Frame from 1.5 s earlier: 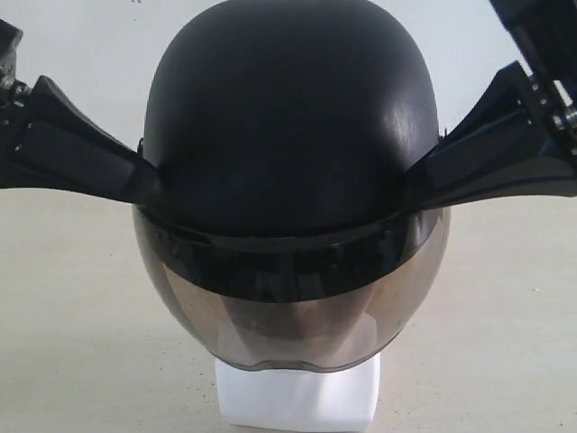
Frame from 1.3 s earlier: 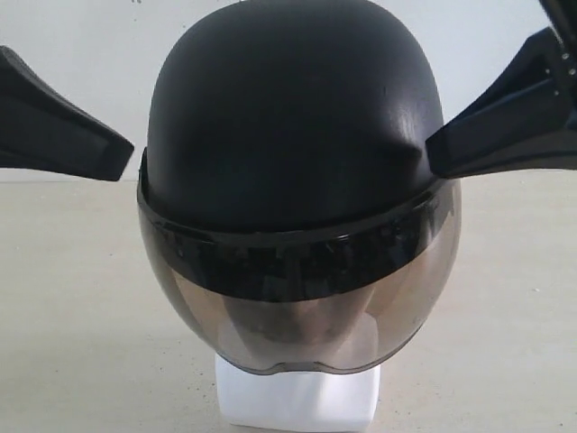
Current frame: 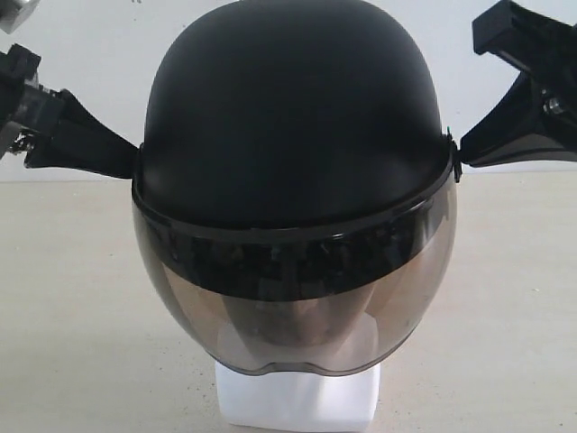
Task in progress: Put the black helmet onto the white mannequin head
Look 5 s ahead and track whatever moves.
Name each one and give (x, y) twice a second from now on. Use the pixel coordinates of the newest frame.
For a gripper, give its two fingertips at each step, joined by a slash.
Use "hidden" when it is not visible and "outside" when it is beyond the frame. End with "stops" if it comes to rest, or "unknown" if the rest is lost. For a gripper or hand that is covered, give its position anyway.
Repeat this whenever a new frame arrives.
left gripper: (141, 168)/(141, 161) (137, 169)/(137, 162) (134, 170)/(134, 163) (131, 171)/(131, 164) (125, 185)/(125, 177) (129, 198)/(130, 190) (132, 215)/(133, 207) (111, 207)/(113, 199) outside outside outside
right gripper: (461, 156)/(461, 148) (455, 160)/(455, 152) (449, 164)/(448, 156) (444, 168)/(443, 160) (438, 158)/(437, 150) (436, 122)/(434, 113) (439, 116)/(438, 107) outside outside outside outside

